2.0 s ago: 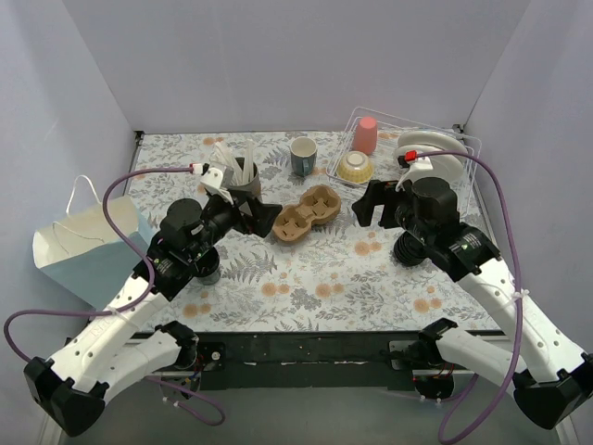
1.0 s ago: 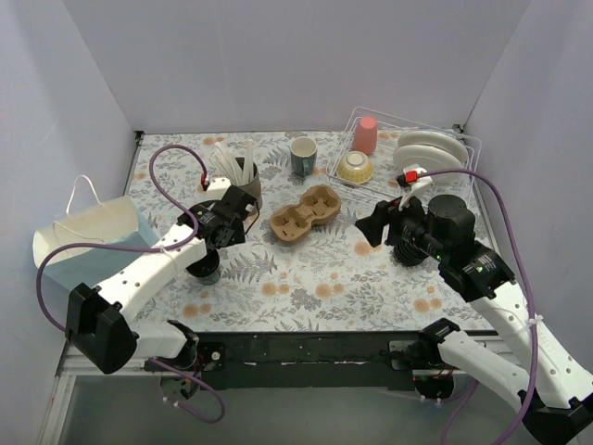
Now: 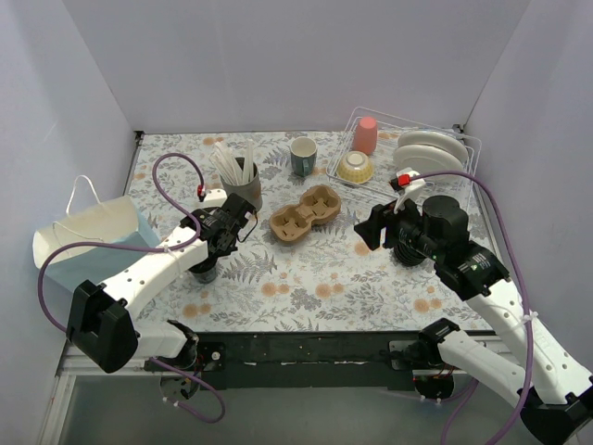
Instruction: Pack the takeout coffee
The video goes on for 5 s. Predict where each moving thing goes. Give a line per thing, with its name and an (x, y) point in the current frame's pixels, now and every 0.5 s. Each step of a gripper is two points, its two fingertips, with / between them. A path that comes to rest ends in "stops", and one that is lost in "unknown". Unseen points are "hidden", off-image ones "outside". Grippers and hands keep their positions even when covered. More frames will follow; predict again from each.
dark takeout cup: (204, 265) (208, 261) (210, 260) (210, 260) (210, 260) (209, 259) (208, 258) (208, 258) (209, 256) (211, 251) (221, 244)
dark takeout cup: (205, 267) (209, 263) (210, 261) (210, 261) (210, 261) (210, 261) (209, 261) (209, 261) (210, 260) (213, 256) (215, 251)
robot's left gripper: (213, 249)/(215, 249) (219, 244)/(222, 244) (218, 243)/(223, 242) (215, 241)/(223, 240) (216, 242)/(222, 241) (216, 245)/(220, 244) (216, 245)/(219, 245) (215, 244)/(220, 243) (217, 242)/(219, 242) (216, 235)/(218, 235) (216, 217)/(219, 217)

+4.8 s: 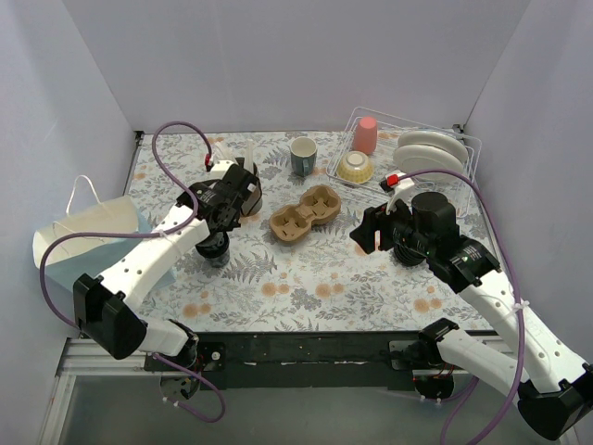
dark takeout cup: (213, 246) (238, 240) (264, 234) (288, 263) (293, 273) stops
robot's left gripper: (216, 223)/(218, 223) (220, 206)/(222, 206) (266, 219)/(269, 219) (297, 259)/(299, 260) (304, 268)/(310, 270) (289, 241)/(325, 251) (256, 216)/(292, 225) (261, 225)/(294, 239) stops
robot's right gripper: (351, 232)/(370, 222) (353, 230)/(372, 220) (364, 225)/(385, 216) (382, 221)/(405, 214) (386, 220)/(409, 214) (381, 225)/(402, 221) (402, 235)/(415, 235) (399, 239)/(409, 240) stops

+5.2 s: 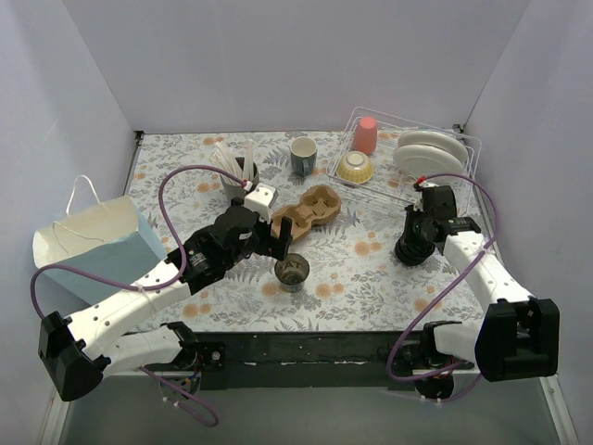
black cup lid: (414, 246) (416, 244) (414, 246) (394, 234) (372, 220) (360, 226) (362, 227) (363, 226) (363, 227) (363, 229) (355, 228)
robot's left gripper: (259, 223)/(292, 237) (259, 223)/(292, 237) (259, 223)/(292, 237) (259, 223)/(292, 237) (289, 226)/(313, 241) (304, 210)/(321, 228) (335, 223)/(342, 228) (349, 229)/(352, 232) (355, 230)/(358, 232) (361, 231)/(362, 232) (354, 230)/(355, 230)
robot's right gripper: (404, 239)/(406, 240) (404, 237)/(407, 237) (404, 241)/(406, 241) (403, 233)/(405, 233) (367, 212)/(367, 212) (364, 233)/(364, 232) (369, 237)/(369, 235) (370, 235)/(369, 232) (369, 236)/(369, 234) (369, 238)/(369, 235) (368, 239)/(367, 228)

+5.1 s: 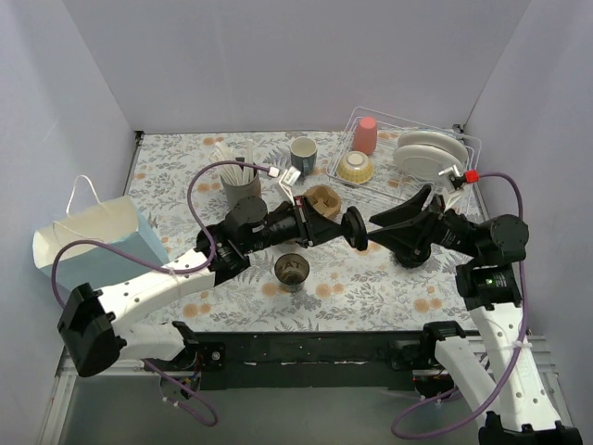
black cup lid: (354, 228) (298, 244) (288, 261) (290, 265) (291, 267) (292, 268) stops
robot's left gripper: (344, 227)/(346, 228) (279, 243)/(282, 243) (272, 261)/(275, 262) (275, 261)/(279, 262) (275, 262)/(279, 262) (275, 263)/(281, 264) (271, 255)/(290, 258) (259, 247)/(281, 245) (267, 262)/(286, 261) (274, 268)/(287, 267) (279, 268)/(290, 267)
robot's right gripper: (368, 231)/(370, 217) (366, 225)/(384, 221) (368, 233)/(388, 228) (367, 236)/(387, 231) (367, 236)/(387, 231) (368, 236)/(388, 231) (362, 239)/(380, 234) (316, 258)/(330, 254) (302, 268)/(314, 264) (300, 264)/(307, 262) (299, 265)/(309, 262)

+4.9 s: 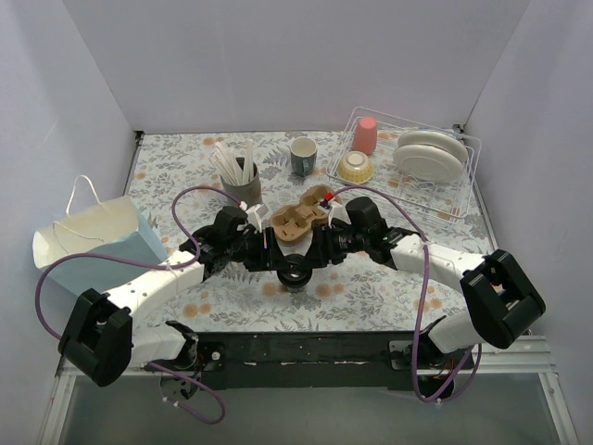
robot's left gripper: (279, 268)/(289, 266) (280, 268)/(290, 267) (278, 269)/(291, 267) (273, 256)/(286, 254) (269, 269)/(278, 267) (274, 271)/(282, 269) (279, 274)/(284, 272) (273, 265)/(283, 262) (267, 257)/(281, 253) (267, 264)/(280, 261) (267, 270)/(280, 266)
robot's right gripper: (299, 265)/(309, 262) (298, 266)/(308, 263) (299, 265)/(306, 264) (299, 266)/(305, 264) (299, 266)/(305, 264) (301, 266)/(307, 264) (303, 266)/(309, 263) (302, 266)/(307, 261) (302, 269)/(310, 261) (302, 267)/(315, 258) (311, 263)/(327, 267)

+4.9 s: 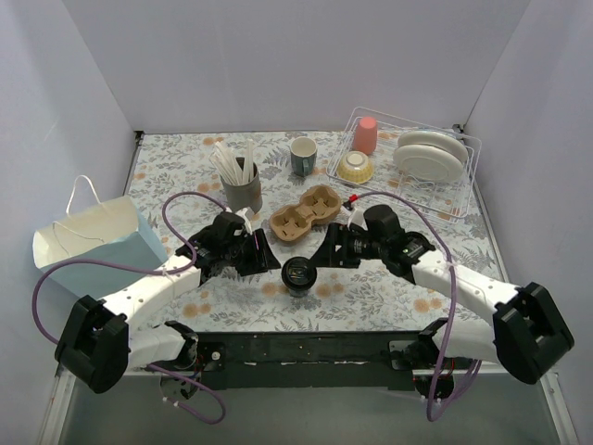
robot's left gripper: (267, 269)/(280, 265) (269, 272)/(282, 268) (269, 281)/(281, 276) (269, 283)/(281, 278) (264, 256)/(278, 252) (270, 271)/(281, 268) (275, 273)/(282, 269) (281, 273)/(284, 270) (282, 274)/(284, 272) (285, 274)/(287, 272) (287, 274)/(292, 271)
robot's right gripper: (308, 262)/(323, 263) (308, 260)/(323, 268) (304, 267)/(319, 275) (303, 269)/(313, 273) (302, 269)/(311, 270) (302, 269)/(310, 269) (303, 268)/(311, 269) (305, 269)/(313, 270) (307, 269)/(314, 269) (310, 269)/(318, 269) (314, 266)/(322, 267)

